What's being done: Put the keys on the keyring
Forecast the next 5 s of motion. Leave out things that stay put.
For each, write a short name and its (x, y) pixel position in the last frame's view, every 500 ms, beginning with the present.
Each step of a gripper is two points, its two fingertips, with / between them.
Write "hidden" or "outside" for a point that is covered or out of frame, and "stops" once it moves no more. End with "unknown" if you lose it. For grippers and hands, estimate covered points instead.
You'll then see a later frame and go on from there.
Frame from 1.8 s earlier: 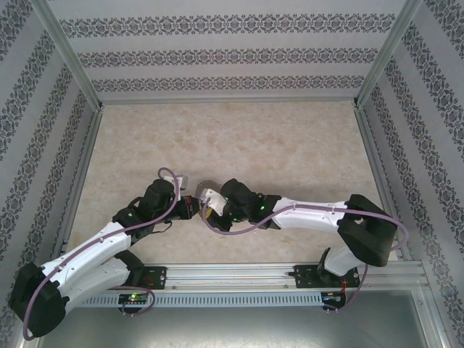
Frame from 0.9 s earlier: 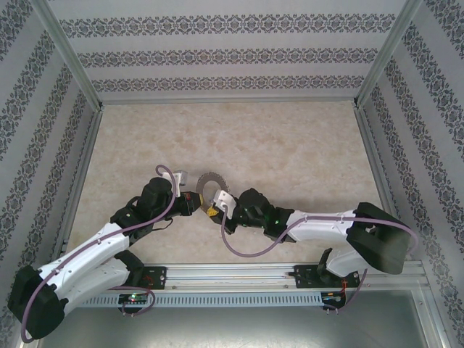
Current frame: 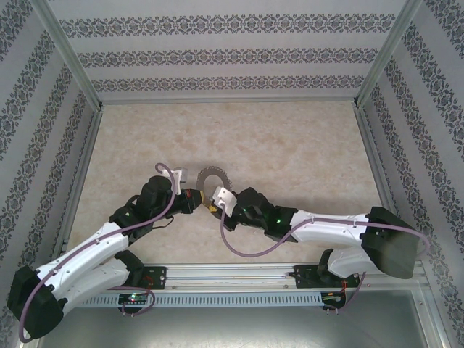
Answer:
robot's left gripper: (203, 195)/(203, 195) (204, 193)/(204, 193) (206, 195)/(206, 195) (201, 206)/(202, 206) (201, 205)/(202, 205) (202, 197)/(203, 197) (203, 193)/(203, 193) (204, 191)/(204, 191) stops
robot's right gripper: (212, 206)/(212, 206) (216, 203)/(216, 203) (217, 206)/(217, 206) (220, 195)/(220, 195) (220, 212)/(225, 201) (215, 220)/(220, 208) (210, 215)/(214, 206) (207, 207)/(210, 203) (208, 207)/(211, 202) (209, 204)/(209, 204) (215, 201)/(215, 201)

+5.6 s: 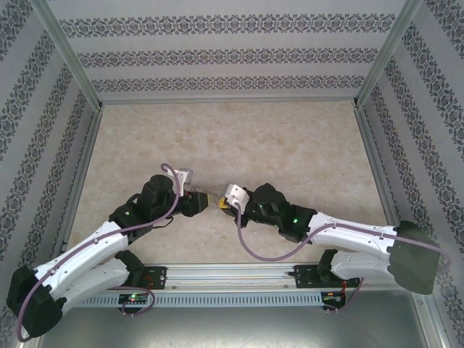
metal disc with keyrings: (211, 198) (215, 208) (219, 219) (228, 222) (227, 227) (226, 225) (226, 225) (229, 225) (226, 224) (224, 225) (223, 229)
robot's left gripper: (201, 195)/(209, 197) (204, 198)/(209, 205) (219, 207)/(222, 216) (221, 208)/(223, 219) (222, 206)/(224, 216) (223, 206)/(226, 216) (224, 208)/(226, 216) (227, 213)/(227, 214) (225, 212)/(225, 213) (221, 212)/(221, 213) (222, 215)/(222, 216)
robot's right gripper: (220, 202)/(220, 202) (225, 208)/(225, 208) (224, 208)/(224, 208) (225, 209)/(225, 209) (226, 211)/(226, 211) (226, 213)/(226, 213) (227, 212)/(227, 212) (227, 211)/(227, 211) (235, 211)/(243, 191) (266, 192)/(280, 186) (261, 200)/(272, 196)

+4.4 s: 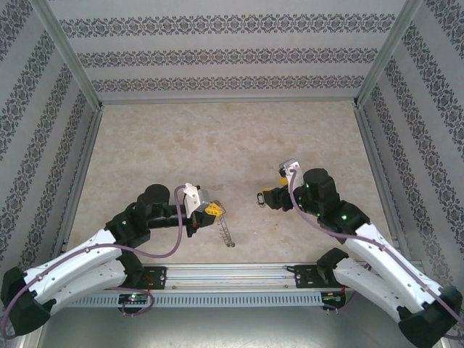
key with black tag: (260, 200) (260, 200) (260, 200) (260, 200) (260, 200) hidden hidden (260, 203) (259, 203) (255, 202) (237, 204)
robot's right gripper: (264, 190)/(278, 182) (263, 203)/(274, 199) (255, 199)/(263, 194) (256, 199)/(262, 192) (259, 203)/(263, 197) (259, 205)/(263, 200) (258, 204)/(260, 201) (258, 204)/(259, 203) (257, 204)/(257, 204) (254, 199)/(254, 199) (237, 196)/(237, 196)

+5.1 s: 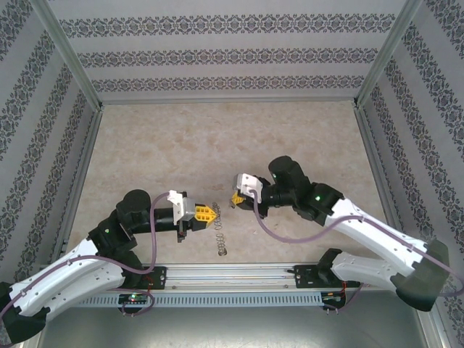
key with black tag: (233, 204) (228, 217) (225, 221) (224, 222) stops
robot's right gripper: (233, 200)/(233, 200) (228, 214)/(228, 214) (225, 217)/(225, 217) (223, 220)/(223, 220) stops

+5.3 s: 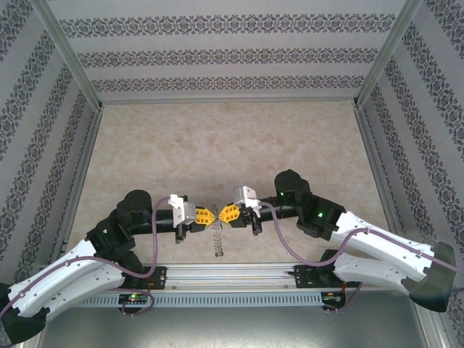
robot's right gripper: (220, 219)/(220, 219) (218, 218)/(218, 218) (216, 221)/(216, 221) (217, 217)/(217, 217) (217, 215)/(217, 214) (216, 210)/(216, 210) (216, 207)/(216, 207) (217, 206)/(217, 206) (224, 206)/(228, 194) (219, 219)/(219, 209) (216, 219)/(216, 216)

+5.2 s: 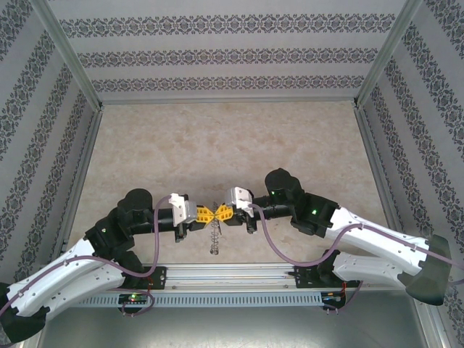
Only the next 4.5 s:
metal disc with keyrings: (215, 228) (215, 226) (216, 223) (217, 222) (217, 221) (219, 222) (220, 219) (220, 222) (221, 222) (220, 217)
key with black tag: (219, 227) (220, 223) (220, 218) (220, 217) (220, 217) (223, 221) (223, 218) (223, 217) stops
robot's left gripper: (214, 217)/(214, 217) (216, 211)/(216, 212) (216, 212)/(216, 213) (218, 209)/(218, 210) (217, 209)/(217, 209) (217, 212)/(218, 213) (218, 207)/(219, 211) stops
robot's right gripper: (216, 217)/(216, 217) (219, 212)/(219, 212) (218, 215)/(218, 209) (220, 211)/(220, 211) (221, 210)/(221, 210) (220, 215)/(220, 211) (220, 211)/(220, 211) stops

